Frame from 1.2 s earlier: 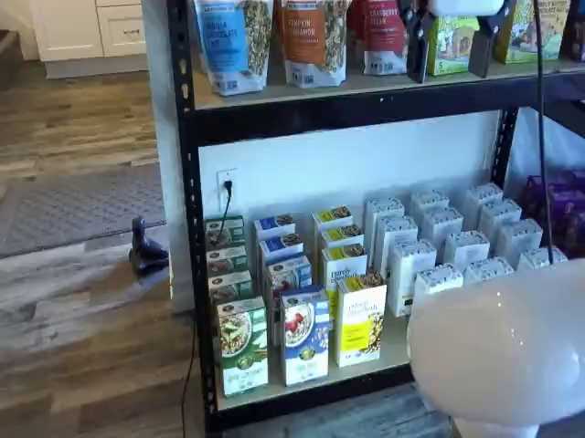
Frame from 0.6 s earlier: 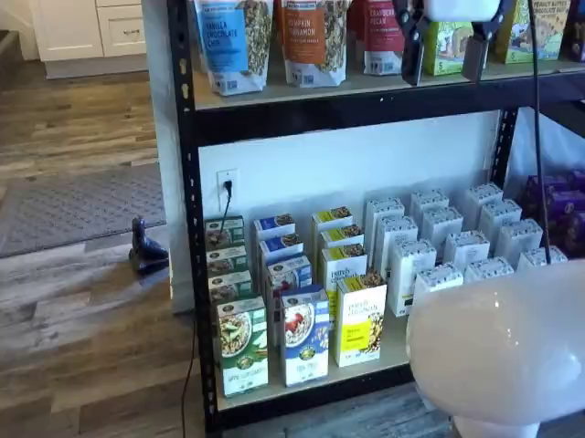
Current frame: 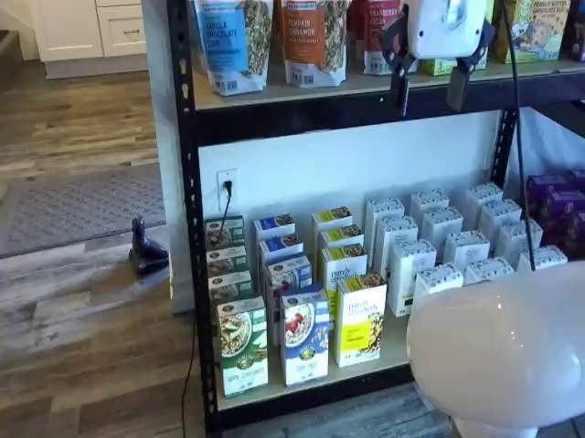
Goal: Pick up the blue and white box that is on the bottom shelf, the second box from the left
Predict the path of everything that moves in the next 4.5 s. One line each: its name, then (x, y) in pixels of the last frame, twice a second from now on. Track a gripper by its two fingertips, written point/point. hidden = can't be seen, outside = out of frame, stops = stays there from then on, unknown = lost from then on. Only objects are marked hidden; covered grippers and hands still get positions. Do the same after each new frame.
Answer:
robot gripper: (399, 115)/(454, 110) (377, 158)/(432, 152) (362, 191)/(416, 183) (350, 221)/(401, 214) (340, 252)/(388, 245) (333, 271)/(379, 265) (333, 289)/(378, 282) (326, 305)/(370, 298) (316, 315)/(358, 309) (307, 310)/(349, 305)

